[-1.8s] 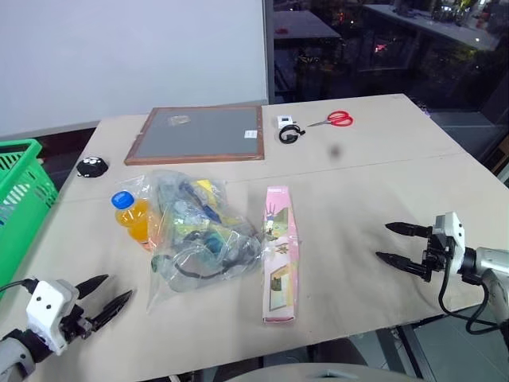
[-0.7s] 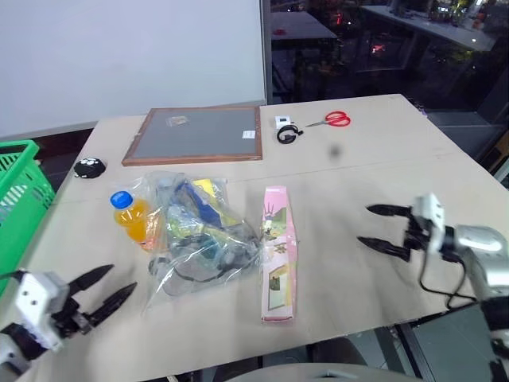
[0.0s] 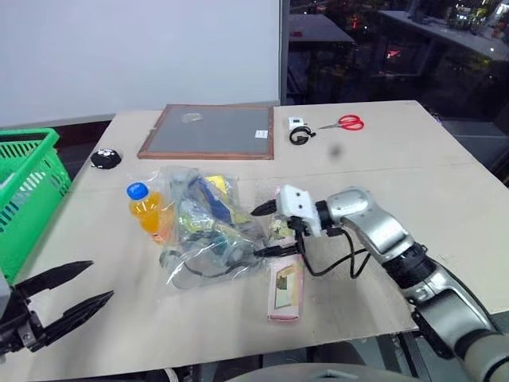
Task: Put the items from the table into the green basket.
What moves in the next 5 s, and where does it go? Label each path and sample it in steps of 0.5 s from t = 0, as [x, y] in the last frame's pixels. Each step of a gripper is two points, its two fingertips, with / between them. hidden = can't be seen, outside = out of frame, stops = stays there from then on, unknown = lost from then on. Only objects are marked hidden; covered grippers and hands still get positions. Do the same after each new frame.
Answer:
clear plastic bag with goggles: [209, 228] [209, 226] [213, 215] [256, 176] [308, 145] [371, 158] [382, 176] [379, 178] [411, 189] [416, 190] [416, 191]
orange soda bottle: [151, 213] [151, 212] [152, 212] [151, 214] [149, 217] [136, 225] [115, 239] [121, 232] [162, 212] [168, 208] [169, 200]
long pink box: [285, 252] [285, 252] [285, 252] [285, 253] [284, 254] [276, 254] [264, 255] [269, 254] [291, 251] stops
left gripper: [93, 262]/[114, 291] [97, 265]/[118, 294] [99, 265]/[120, 294] [119, 232]/[141, 260] [150, 201]/[171, 226] [204, 184]/[221, 209] [220, 187]/[235, 209] [208, 192]/[232, 210] [145, 221]/[179, 227] [135, 222]/[170, 225] [155, 209]/[185, 211]
right gripper: [251, 213]/[253, 253] [242, 225]/[240, 247] [245, 220]/[243, 227] [286, 148]/[284, 154] [339, 93]/[337, 97] [396, 98]/[394, 103] outside [399, 153]/[382, 181] [363, 161]/[359, 194] [358, 164]/[357, 199] [360, 163]/[357, 198]

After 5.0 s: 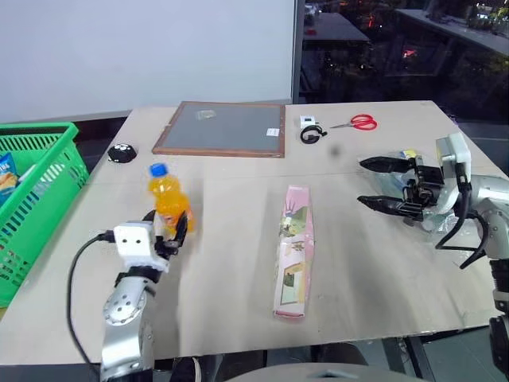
clear plastic bag with goggles: [416, 191] [414, 189] [410, 189] [405, 186] [404, 185] [399, 183] [399, 186] [405, 192] [405, 191] [393, 187] [387, 185]
orange soda bottle: [169, 200] [200, 187] [198, 186] [190, 191] [188, 191] [96, 128] hidden hidden hidden hidden hidden
long pink box: [295, 250] [294, 250] [291, 250] [286, 251] [285, 251] [283, 252] [284, 252] [289, 250] [287, 251] [282, 251] [243, 222]
left gripper: [155, 209]/[185, 211] [160, 205]/[188, 205] [171, 188]/[202, 190] [170, 196]/[201, 202] [171, 197]/[198, 201] [83, 150]/[118, 156] outside outside [235, 181]/[263, 192] [248, 201]/[276, 208] [219, 192]/[250, 200]
right gripper: [360, 163]/[357, 198] [357, 166]/[354, 203] [358, 168]/[352, 204] [359, 170]/[350, 204] [359, 168]/[351, 203] [352, 158]/[346, 196] [338, 150]/[333, 190] [321, 144]/[317, 186] [338, 154]/[331, 193] [358, 171]/[347, 208] [359, 173]/[348, 210]

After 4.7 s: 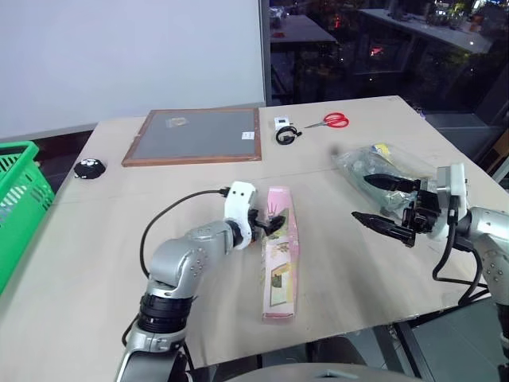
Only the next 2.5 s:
clear plastic bag with goggles: [387, 185] [387, 184] [387, 183] [391, 181] [398, 185] [400, 186]
long pink box: [281, 251] [218, 203] [155, 154] [60, 107] hidden hidden
left gripper: [256, 213]/[285, 219] [194, 178]/[227, 187] [132, 142]/[169, 155] [40, 108]/[80, 123] outside outside
right gripper: [363, 177]/[352, 213] [356, 170]/[346, 207] [349, 162]/[340, 201] [342, 155]/[335, 197] [324, 151]/[320, 194] [317, 143]/[317, 189]

